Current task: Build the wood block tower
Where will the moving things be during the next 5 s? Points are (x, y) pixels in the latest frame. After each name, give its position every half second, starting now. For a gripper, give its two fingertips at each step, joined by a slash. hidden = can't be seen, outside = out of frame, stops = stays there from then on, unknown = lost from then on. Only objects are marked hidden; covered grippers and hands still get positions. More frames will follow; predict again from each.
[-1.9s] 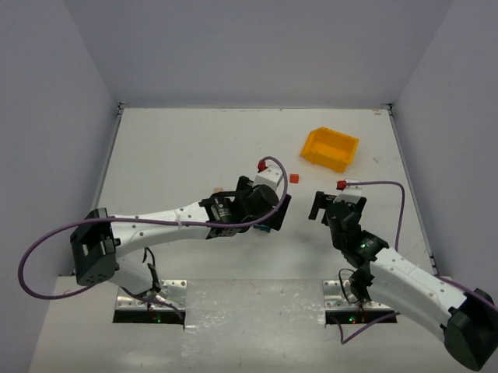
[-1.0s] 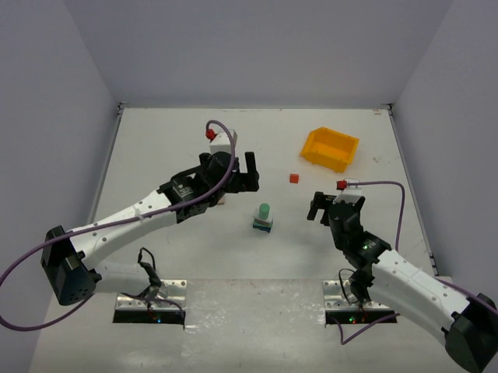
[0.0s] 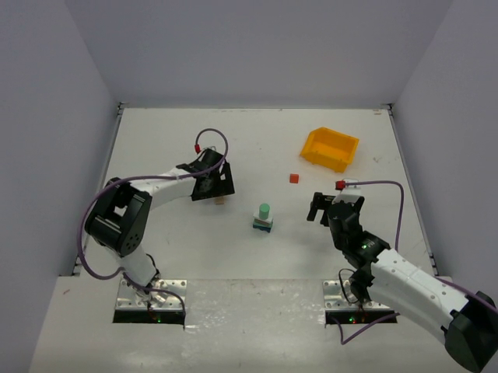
tan flat wooden block: (219, 196) (219, 196) (227, 178) (245, 149) (259, 173) (271, 195) (268, 199) (267, 201) (266, 203) stops
robot's left gripper: (207, 195)/(230, 192) (212, 195)/(226, 194) (223, 181)/(228, 181) (260, 141)/(262, 148) (272, 176)/(271, 183) (276, 192)/(274, 199) (273, 195)/(272, 202) (272, 198)/(271, 205) (272, 202)/(271, 209) stops
robot's right gripper: (312, 202)/(338, 206) (312, 202)/(338, 206) (312, 202)/(338, 206) (317, 200)/(344, 205) (326, 203)/(354, 210) (328, 206)/(355, 213) (330, 205)/(358, 213) (333, 206)/(361, 213) stops

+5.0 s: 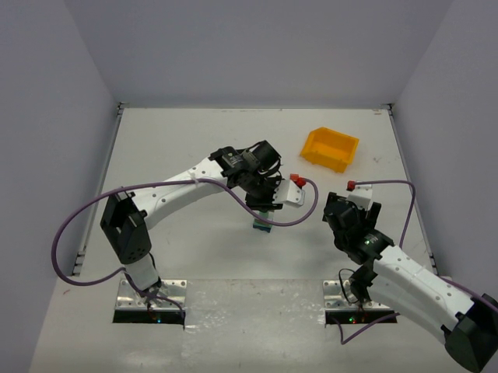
red roof-shaped block: (293, 178) (293, 178) (293, 178) hidden (293, 178) (293, 178) hidden hidden (294, 180) hidden (285, 149)
robot's left gripper: (271, 203)/(269, 209) (271, 203)/(269, 209) (272, 198)/(267, 214) (274, 190)/(266, 219) (246, 102)/(274, 131) (181, 138)/(207, 128) (170, 171)/(192, 157) (166, 172)/(188, 157) (168, 167)/(189, 153) stops
robot's right gripper: (335, 206)/(362, 214) (335, 206)/(362, 214) (334, 206)/(362, 214) (334, 206)/(362, 214) (325, 206)/(352, 212) (294, 181)/(320, 183) (285, 178)/(310, 179) (288, 178)/(305, 179) (291, 176)/(300, 177) (293, 174)/(299, 174) (276, 155)/(281, 151)

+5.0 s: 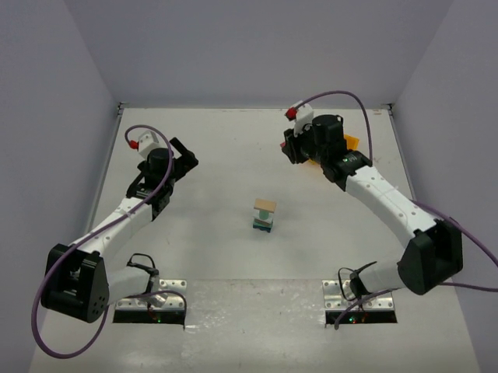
red roof-shaped block: (286, 146) (261, 195) (261, 200) (262, 202) stops
robot's left gripper: (170, 167)/(191, 153) (169, 166)/(191, 153) (170, 166)/(192, 153) (170, 166)/(192, 153) (171, 166)/(193, 153) (171, 166)/(193, 153) (172, 166)/(194, 153) (172, 165)/(194, 153) (172, 165)/(194, 153) (171, 168)/(193, 155) (158, 175)/(180, 160)
robot's right gripper: (283, 149)/(288, 146) (260, 196)/(263, 190) (259, 202)/(262, 195) (261, 203)/(264, 197) (261, 204)/(265, 198) (262, 205)/(265, 199) (261, 206)/(266, 199) (261, 207)/(267, 198) (257, 214)/(271, 190) (279, 174)/(304, 159) (341, 202)/(364, 215)

